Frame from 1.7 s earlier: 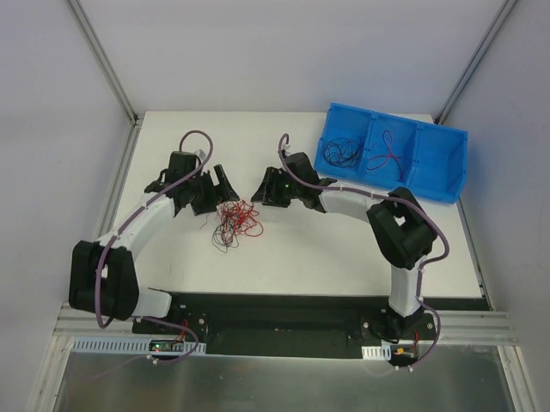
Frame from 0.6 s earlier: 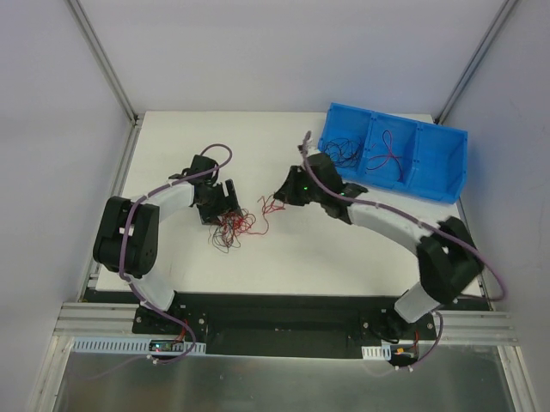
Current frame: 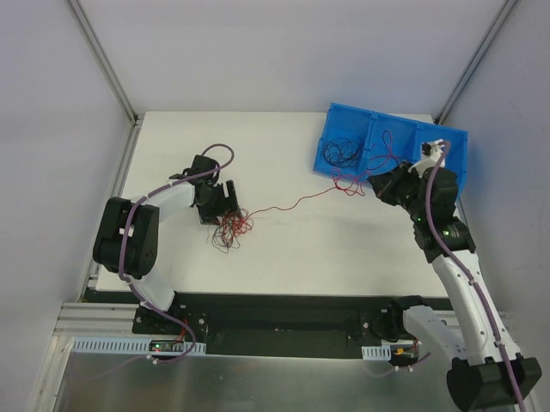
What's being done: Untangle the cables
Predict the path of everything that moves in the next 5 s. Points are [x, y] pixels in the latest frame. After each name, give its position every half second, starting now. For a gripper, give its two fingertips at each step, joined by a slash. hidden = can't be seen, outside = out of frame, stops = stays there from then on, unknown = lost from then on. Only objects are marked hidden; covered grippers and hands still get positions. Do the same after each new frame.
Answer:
thick red cable: [302, 197] [297, 205] [292, 212] [286, 218] [284, 219] [282, 220] [281, 218] [285, 217] [285, 214] [282, 210] [286, 189]
red cable: [232, 226] [243, 227] [253, 228] [260, 228] [260, 228] [260, 228] [260, 228] [261, 231] [262, 232] [261, 232] [266, 231]
thin dark cable: [227, 231] [234, 230] [242, 228] [247, 227] [247, 227] [247, 227] [247, 227] [248, 228] [248, 229] [247, 229] [253, 230]
thin dark cable: [226, 233] [233, 232] [239, 231] [243, 230] [243, 230] [243, 230] [243, 230] [244, 230] [245, 231] [245, 231] [250, 232]
thin red tangled cable: [229, 227] [237, 226] [246, 225] [252, 224] [252, 224] [252, 224] [252, 225] [253, 227] [254, 227] [253, 227] [258, 227]
robot's left gripper: [220, 222]/[241, 216] [222, 189]/[247, 186] [290, 186]/[301, 198] [304, 186]/[314, 199] [309, 205]/[309, 206] [305, 203]/[306, 204] [303, 197]/[303, 197] [302, 207]/[302, 208] [291, 188]/[291, 189] [292, 189]/[292, 189] [276, 155]/[276, 155]
robot's right gripper: [369, 177]/[369, 177] [358, 194]/[358, 194] [336, 195]/[336, 195] [315, 199]/[315, 199] [309, 198]/[309, 198] [299, 208]/[307, 201] [298, 201]/[307, 195] [300, 185]/[313, 183] [317, 203]/[337, 194] [291, 205]/[309, 194] [306, 187]/[324, 186]

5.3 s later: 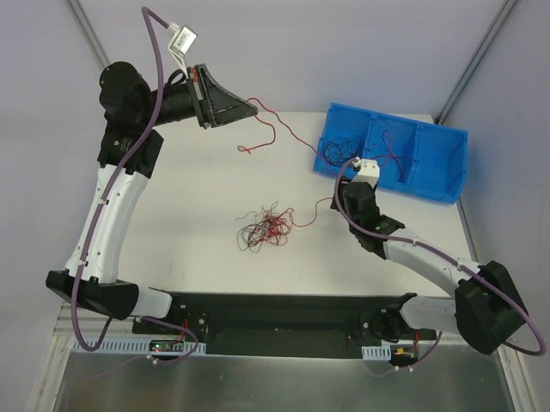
thick red cable: [292, 163] [296, 160] [312, 152] [328, 143] [333, 132] [359, 133] [387, 129] [398, 130] [391, 145] [384, 159] [384, 160]
red cable: [272, 229] [281, 229] [300, 219] [318, 208] stops
thin dark cable: [260, 230] [269, 229] [289, 218] [308, 207] stops
thin dark cable: [256, 233] [265, 231] [286, 220] [306, 209] stops
thin red tangled cable: [264, 227] [273, 226] [293, 216] [312, 205] stops
robot's left gripper: [258, 106]/[258, 107] [263, 108]/[264, 108] [258, 145]/[258, 145] [259, 189]/[269, 186] [260, 191]/[276, 189] [258, 193]/[275, 192] [257, 171]/[275, 176] [261, 182]/[278, 186] [271, 202]/[288, 208] [265, 196]/[285, 207] [263, 198]/[284, 208]
robot's right gripper: [338, 191]/[354, 193] [329, 176]/[339, 175] [335, 148]/[335, 148] [340, 91]/[340, 91] [343, 81]/[343, 81] [372, 86]/[372, 86] [414, 83]/[414, 83] [419, 94]/[419, 94] [402, 123]/[402, 123] [396, 148]/[396, 148] [394, 150]/[403, 152]

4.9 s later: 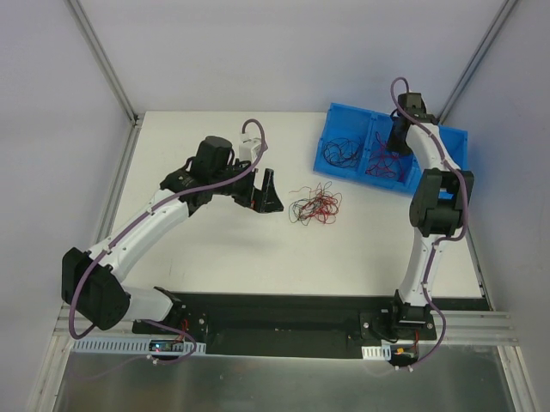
red cable: [321, 207] [321, 207] [299, 217] [290, 236] [290, 236] [290, 235] [301, 222] [326, 187] [352, 157] [394, 143] [387, 162]
thin dark cable: [310, 206] [310, 206] [287, 215] [278, 236] [278, 236] [278, 237] [280, 235] [283, 228] [280, 224] [274, 219] [279, 222]
thin dark cable: [308, 208] [308, 208] [284, 218] [276, 239] [276, 239] [276, 239] [277, 237] [281, 229] [279, 225] [273, 220] [278, 223]
thin red tangled cable: [315, 203] [315, 203] [292, 214] [283, 233] [283, 233] [282, 234] [283, 233] [285, 225] [281, 221] [276, 216] [280, 220]
robot's left gripper: [263, 198]/[284, 208] [266, 203]/[286, 211] [264, 202]/[284, 210] [258, 200]/[279, 204] [265, 215]/[286, 213] [269, 227]/[292, 226] [270, 230]/[293, 230] [264, 227]/[287, 226] [259, 225]/[282, 223] [249, 222]/[272, 218] [243, 219]/[267, 214]
robot's right gripper: [394, 152]/[401, 154] [339, 179]/[357, 183] [294, 205]/[306, 207] [290, 222]/[308, 222] [288, 234]/[293, 233] [291, 235]/[291, 235] [297, 201]/[297, 201] [351, 152]/[351, 152] [400, 123]/[400, 123] [466, 88]/[466, 88] [454, 113]/[454, 113]

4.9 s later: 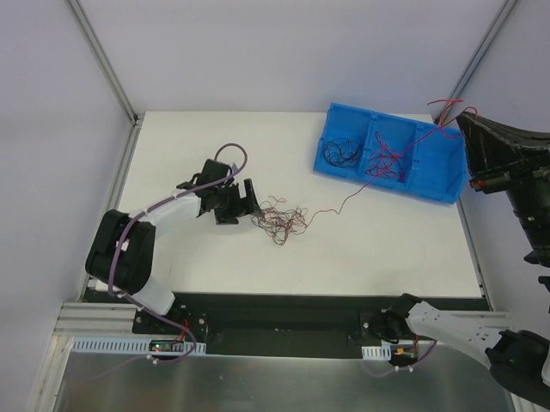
red cable: [388, 162] [379, 160] [509, 240] [418, 173] [387, 118] [425, 114] [432, 96] [405, 126] [390, 152] stops
thin dark cable: [278, 221] [280, 225] [243, 221] [233, 220] stops
thin dark cable: [278, 222] [279, 225] [241, 221] [230, 219] stops
thin red tangled cable: [279, 220] [281, 223] [244, 221] [234, 218] stops
robot's left gripper: [240, 221]/[263, 215] [286, 214]/[310, 216] [236, 214]/[261, 211] [239, 193]/[266, 191] [247, 164]/[273, 170] [246, 177]/[271, 184] [247, 177]/[271, 184] [247, 177]/[271, 184] [248, 178]/[272, 185] [248, 180]/[272, 186] [224, 179]/[251, 179]
robot's right gripper: [459, 110]/[459, 110] [435, 109]/[435, 109] outside [415, 100]/[415, 100] [426, 40]/[426, 40] [459, 9]/[459, 9] [477, 11]/[477, 11] [439, 66]/[439, 66] [393, 139]/[393, 139] [392, 134]/[403, 138] [310, 180]/[326, 180]

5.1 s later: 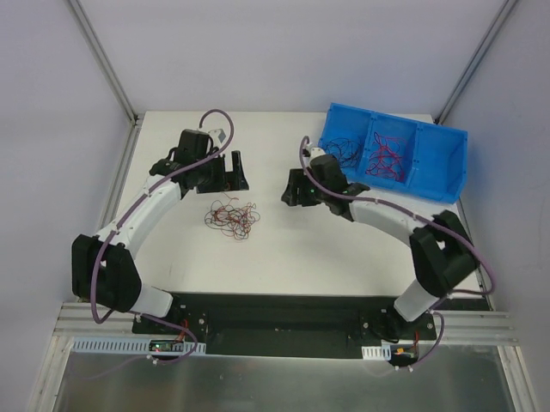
thin dark cable: [232, 220] [232, 220] [232, 220] [239, 215] [251, 210] [314, 204] [415, 202] [392, 213] [385, 195] [449, 131] [457, 147]
thin red tangled cable: [234, 217] [234, 217] [234, 217] [235, 214] [236, 211] [233, 212] [221, 214] [221, 208] stops
robot's left gripper: [222, 189]/[248, 188] [214, 224]/[240, 222] [216, 233]/[243, 230] [216, 221]/[244, 217] [216, 217]/[243, 211] [213, 218]/[240, 210] [202, 217]/[228, 207] [206, 202]/[232, 192] [216, 148]/[241, 148] [229, 176]/[254, 180] [229, 182]/[254, 185]
robot's right gripper: [283, 197]/[297, 196] [257, 210]/[264, 209] [253, 218]/[253, 218] [255, 219]/[255, 219] [280, 202]/[280, 202] [397, 182]/[397, 182] [496, 192]/[496, 192] [421, 182]/[421, 182] [408, 145]/[408, 145] [497, 86]/[497, 86] [499, 90]/[499, 90]

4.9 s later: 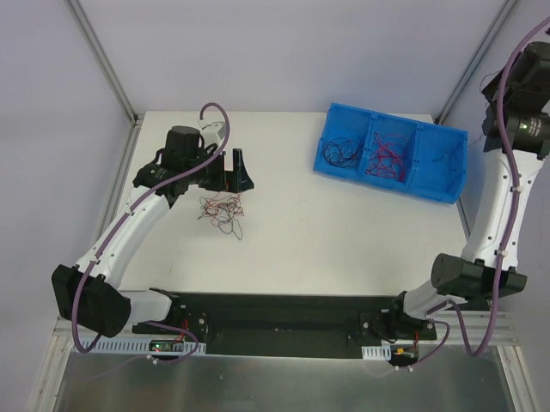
thin dark cable: [460, 144] [436, 165] [432, 171] stops
thin dark cable: [223, 215] [223, 215] [223, 215] [223, 215] [223, 215] [223, 215] [223, 216] [234, 218] [275, 196] [314, 187] [322, 197]
thin red tangled cable: [223, 205] [223, 205] [223, 205] [223, 205] [223, 205] [223, 205] [223, 205] [226, 204] [234, 195] [246, 198] [250, 209]
robot's left gripper: [228, 182]/[254, 185] [227, 181]/[253, 185] [225, 180]/[251, 185] [224, 182]/[251, 186] [206, 185]/[233, 180] [204, 223]/[229, 213] [206, 227]/[231, 217] [218, 226]/[245, 218] [209, 211]/[233, 197] [204, 217]/[228, 203] [216, 205]/[241, 198]
robot's right gripper: [507, 81]/[507, 81] [452, 139]/[452, 139] [427, 157]/[439, 162] [421, 160]/[439, 169] [275, 204]/[289, 202] [235, 228]/[246, 225] [237, 231]/[237, 231] [245, 233]/[245, 233] [313, 204]/[313, 204] [395, 178]/[395, 178] [387, 173]/[387, 173]

